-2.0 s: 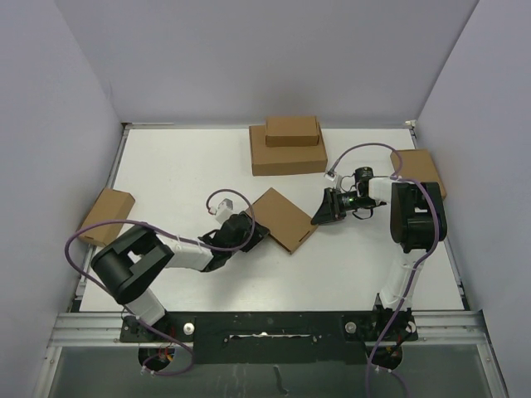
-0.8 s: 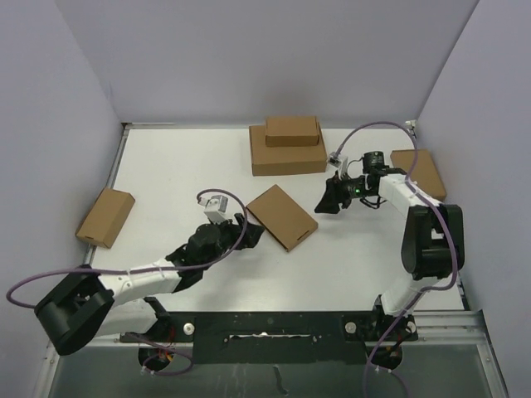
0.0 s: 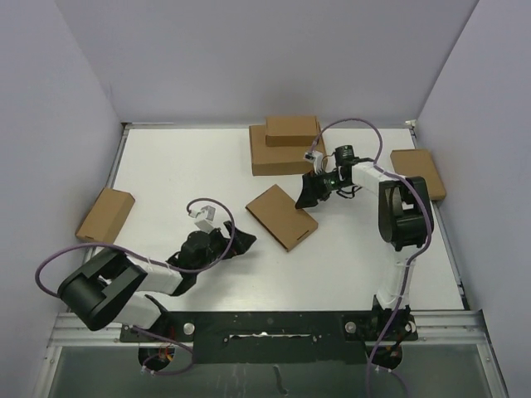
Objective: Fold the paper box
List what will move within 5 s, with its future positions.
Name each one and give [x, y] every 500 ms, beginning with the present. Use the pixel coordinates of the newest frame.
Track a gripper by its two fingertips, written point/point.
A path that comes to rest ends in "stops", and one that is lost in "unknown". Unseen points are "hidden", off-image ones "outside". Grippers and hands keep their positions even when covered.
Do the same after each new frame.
brown cardboard box: [281, 218] [281, 218] [279, 219] [276, 220] [277, 222] [279, 222] [280, 222] [282, 221] [274, 213] [239, 189] [243, 207]
robot's left gripper: [237, 241]/[255, 237] [247, 228]/[263, 221] [253, 223]/[260, 218] [250, 225]/[259, 220] [238, 238]/[253, 229] [252, 233]/[265, 222] [260, 229]/[270, 217] [266, 227]/[273, 219] [259, 223]/[263, 219] [226, 186]/[235, 187] [234, 205]/[240, 213]
robot's right gripper: [296, 207]/[304, 201] [294, 211]/[299, 209] [292, 213]/[296, 211] [291, 214]/[295, 212] [294, 216]/[297, 216] [295, 216]/[297, 217] [299, 215]/[301, 217] [300, 215]/[302, 217] [303, 209]/[307, 212] [319, 185]/[324, 181] [324, 190]/[330, 187]

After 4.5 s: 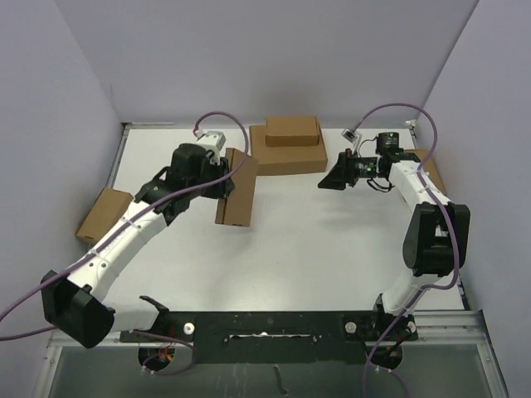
brown cardboard box: [236, 187] [244, 208] [251, 229] [252, 235] [252, 235] [255, 230] [262, 228] [269, 227] [275, 225] [278, 224] [280, 222]
robot's left gripper: [224, 185]/[233, 186] [236, 205]/[242, 212] [250, 212]/[269, 232] [225, 213]/[248, 219] [218, 226]/[236, 223] [234, 225]/[244, 222] [247, 231]/[257, 228] [243, 226]/[256, 222] [256, 220]/[266, 218] [250, 219]/[265, 217] [247, 238]/[261, 236]
robot's right gripper: [319, 185]/[324, 181] [325, 190]/[330, 187] [324, 195]/[329, 192] [304, 228]/[304, 220] [280, 253]/[279, 251] [274, 242]/[274, 240] [295, 235]/[294, 232] [300, 225]/[300, 220] [297, 217]/[297, 215] [313, 219]/[313, 217] [297, 247]/[297, 246]

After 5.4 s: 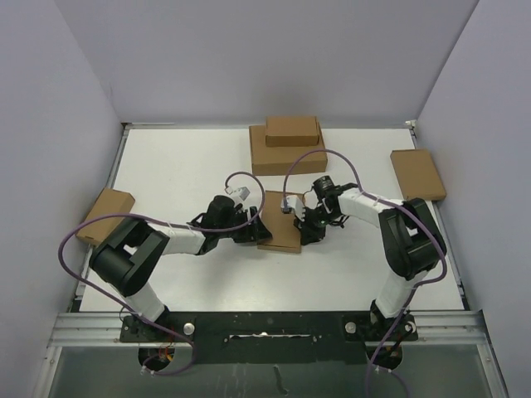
robot's left gripper: [259, 237]/[271, 236] [257, 241]/[271, 239] [261, 240]/[273, 238] [259, 239]/[273, 237] [233, 224]/[253, 227] [201, 173]/[221, 174] [192, 154]/[212, 159] [191, 156]/[212, 162] [193, 161]/[213, 166] stops
robot's right gripper: [302, 243]/[302, 241] [312, 237]/[313, 236] [303, 246]/[304, 245] [306, 243]/[307, 242] [326, 225]/[335, 200] [359, 158]/[384, 137] [369, 136]/[401, 120] [368, 141]/[400, 124] [366, 144]/[397, 126] stops

